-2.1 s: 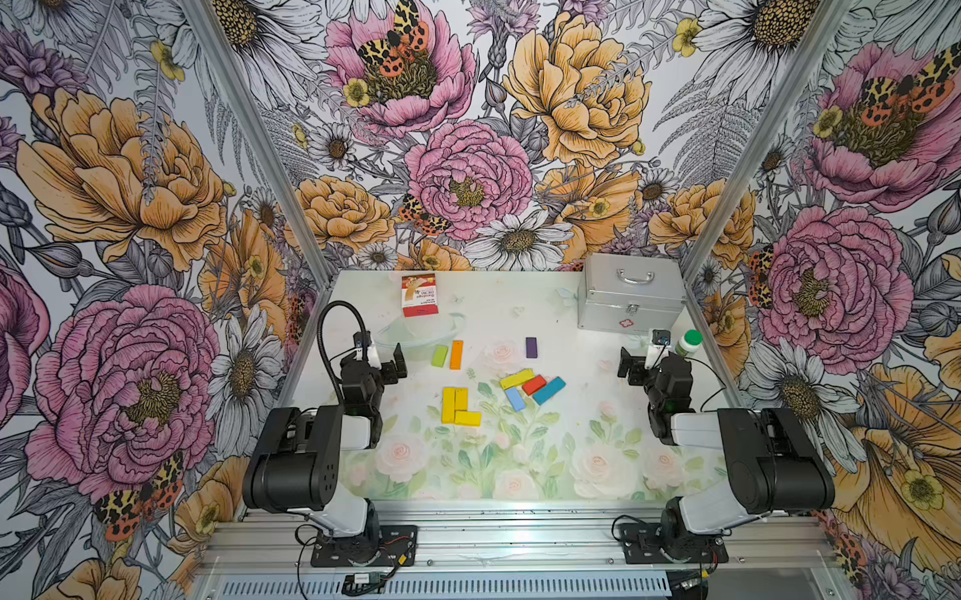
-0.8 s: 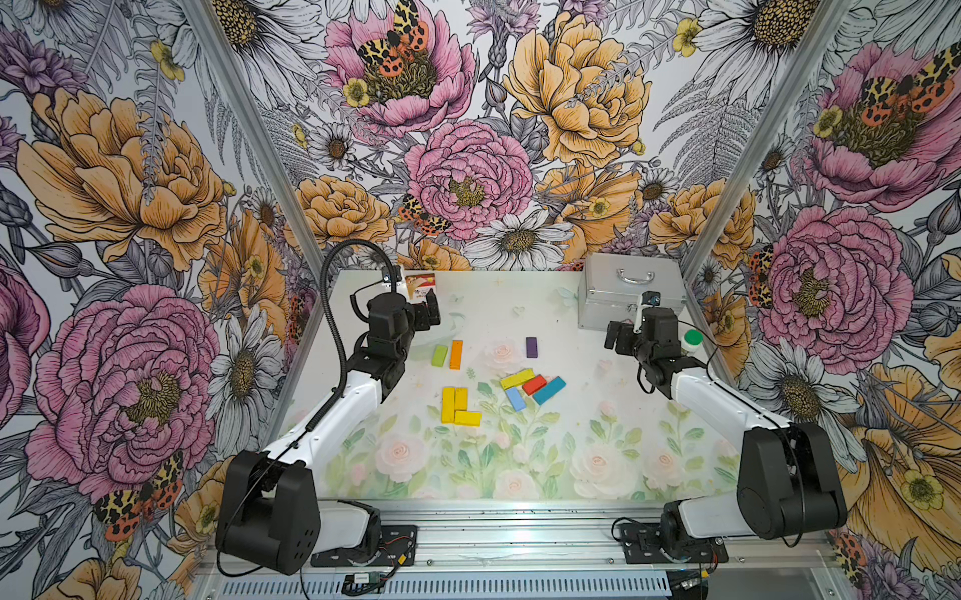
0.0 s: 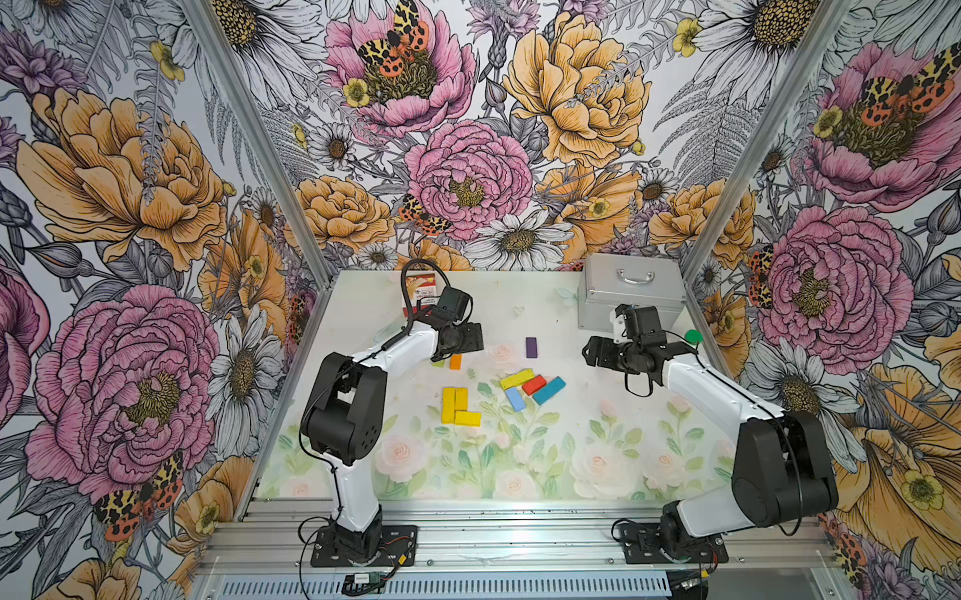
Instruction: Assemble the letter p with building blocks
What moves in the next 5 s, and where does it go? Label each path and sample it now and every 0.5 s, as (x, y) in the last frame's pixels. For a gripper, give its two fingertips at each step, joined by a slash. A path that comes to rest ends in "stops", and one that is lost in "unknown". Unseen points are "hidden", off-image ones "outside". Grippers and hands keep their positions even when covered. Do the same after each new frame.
left gripper: (479, 345)/(449, 348) (476, 357)/(445, 360) (473, 364)/(446, 364) (471, 376)/(452, 376) (464, 374)/(448, 385) (460, 367)/(447, 377) (463, 374)/(448, 383) (456, 367)/(443, 379) (448, 352)/(444, 365) (443, 357)/(446, 372) (443, 357)/(448, 372)
right gripper: (587, 360)/(587, 345) (561, 360)/(558, 347) (546, 363)/(543, 349) (542, 363)/(539, 350) (531, 365)/(528, 350) (521, 359)/(518, 347) (507, 356)/(504, 344) (505, 354)/(503, 342) (496, 360)/(497, 346) (493, 364)/(495, 351) (491, 367)/(492, 353)

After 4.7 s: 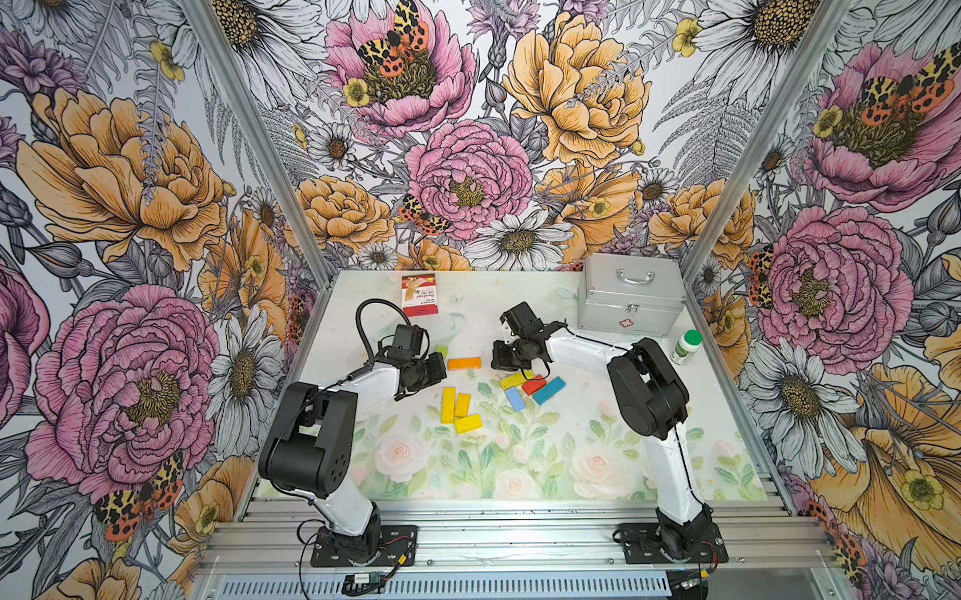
left gripper: (441, 360)/(446, 375) (444, 355)/(449, 371) (447, 351)/(451, 364) (455, 355)/(457, 368) (455, 363)/(458, 376) (443, 362)/(447, 377) (432, 362)/(437, 378) (426, 368)/(431, 383) (420, 374)/(424, 388) (417, 376)/(422, 390) (428, 377)/(432, 391)
right gripper: (493, 366)/(494, 352) (490, 367)/(491, 354) (486, 366)/(488, 352) (490, 367)/(491, 355) (490, 373)/(492, 360) (492, 375)/(494, 361) (487, 380)/(492, 369) (474, 391)/(486, 385) (462, 403)/(480, 400) (455, 409)/(473, 407) (463, 406)/(479, 403)

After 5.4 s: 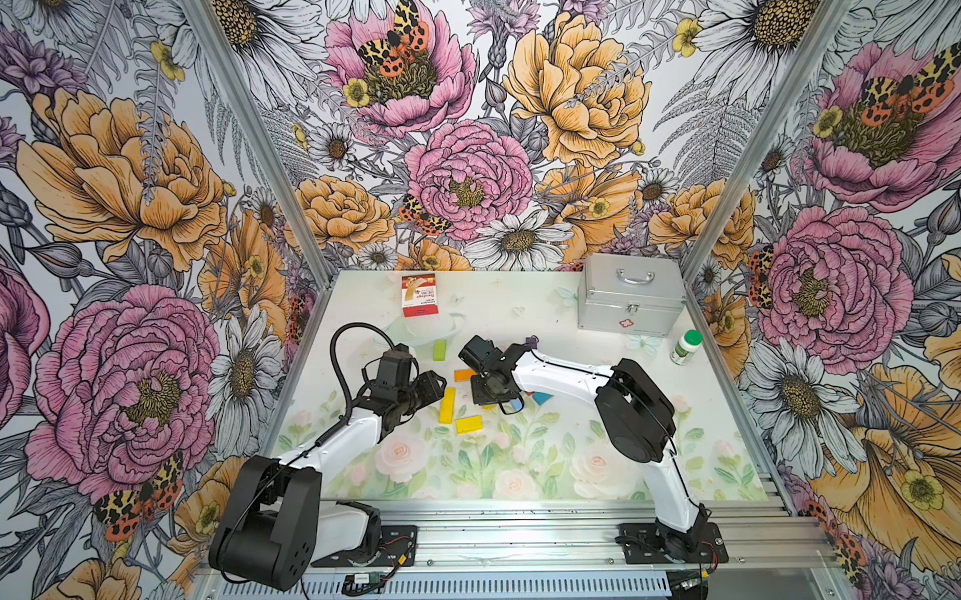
left gripper: (441, 378)/(444, 393) (454, 382)/(456, 398) (465, 385)/(465, 401) (468, 385)/(469, 400) (474, 388)/(477, 403) stops
right gripper: (475, 400)/(491, 397) (476, 397)/(493, 394) (477, 394)/(496, 391) (479, 392)/(499, 389) (492, 383)/(508, 379) (491, 387)/(502, 376) (492, 393)/(496, 378) stops

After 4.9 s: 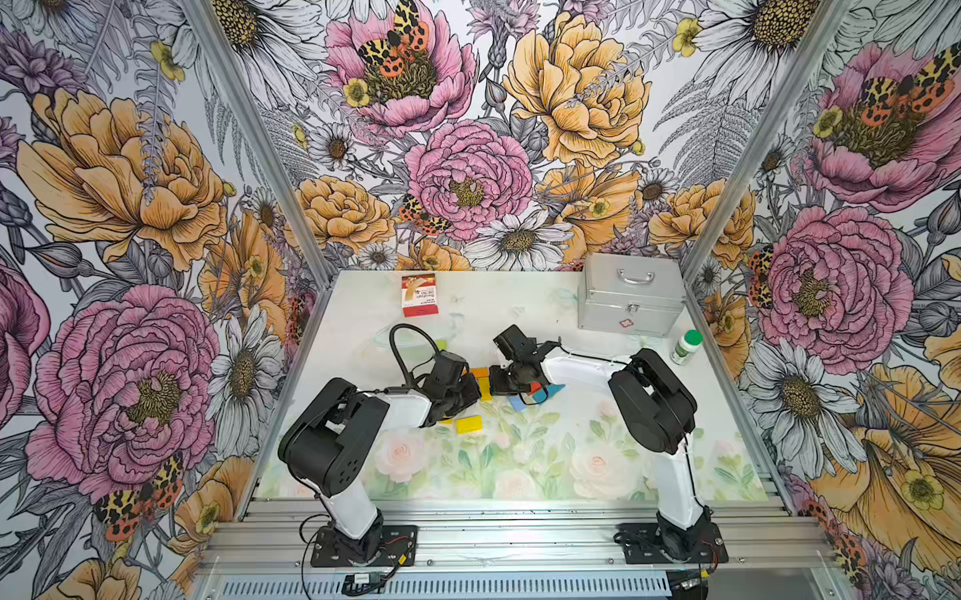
long yellow block: (447, 405) (447, 405) (447, 405) (447, 405) (447, 405) (447, 405) (447, 405) (447, 405) (447, 414) (447, 427) (447, 430)
left gripper: (476, 382)/(479, 397) (476, 382)/(479, 397) (466, 371)/(470, 387) (449, 342)/(452, 360) (443, 341)/(439, 354) (447, 352)/(429, 360) (450, 365)/(429, 371) (452, 377)/(433, 383) (454, 391)/(433, 397) (460, 402)/(440, 408) (468, 403)/(449, 409)
right gripper: (491, 393)/(491, 376) (491, 393)/(491, 376) (495, 394)/(495, 376) (499, 369)/(498, 354) (508, 368)/(506, 353) (511, 370)/(508, 355) (514, 373)/(511, 358) (517, 377)/(514, 362) (521, 383)/(518, 368) stops

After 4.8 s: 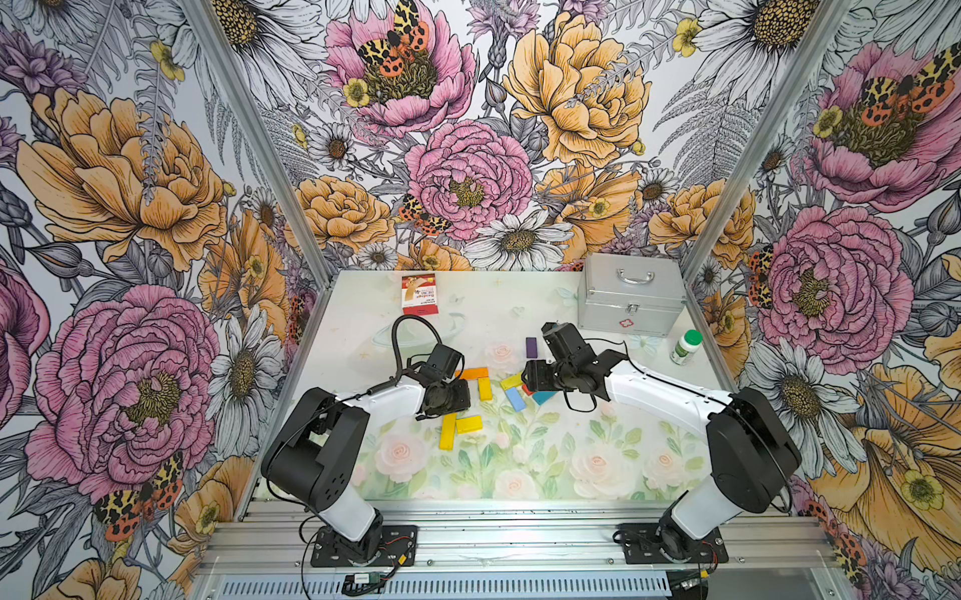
left gripper: (468, 403)/(449, 409) (466, 401)/(448, 408) (445, 396)/(439, 409) (435, 394)/(437, 410) (442, 394)/(445, 410) (446, 392)/(449, 409) (451, 390)/(453, 406) stops
right gripper: (527, 388)/(522, 372) (525, 390)/(520, 373) (507, 399)/(504, 382) (489, 406)/(486, 389) (473, 409)/(471, 391) (471, 407)/(469, 390) (473, 402)/(471, 385) stops

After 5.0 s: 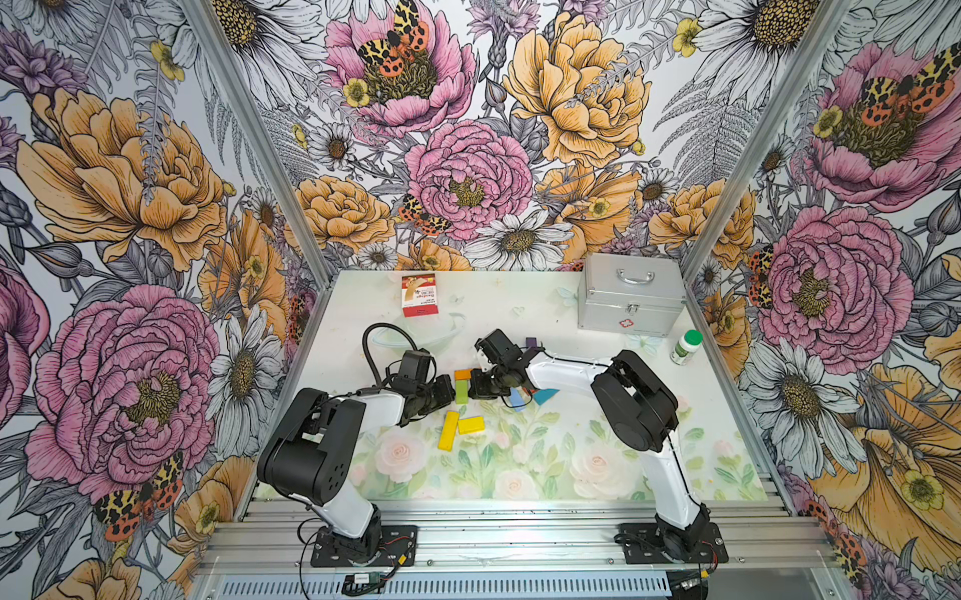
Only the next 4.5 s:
left gripper: (452, 382)/(455, 399) (452, 382)/(455, 399) (449, 387)/(451, 403) (446, 391)/(447, 407) (443, 396)/(442, 412) stops
right gripper: (468, 396)/(471, 379) (468, 394)/(471, 378) (471, 408)/(470, 391) (474, 421)/(469, 404) (468, 432)/(462, 414) (459, 437)/(453, 418) (458, 437)/(454, 419) (459, 439)/(456, 421) (470, 429)/(466, 412) (474, 425)/(470, 409)

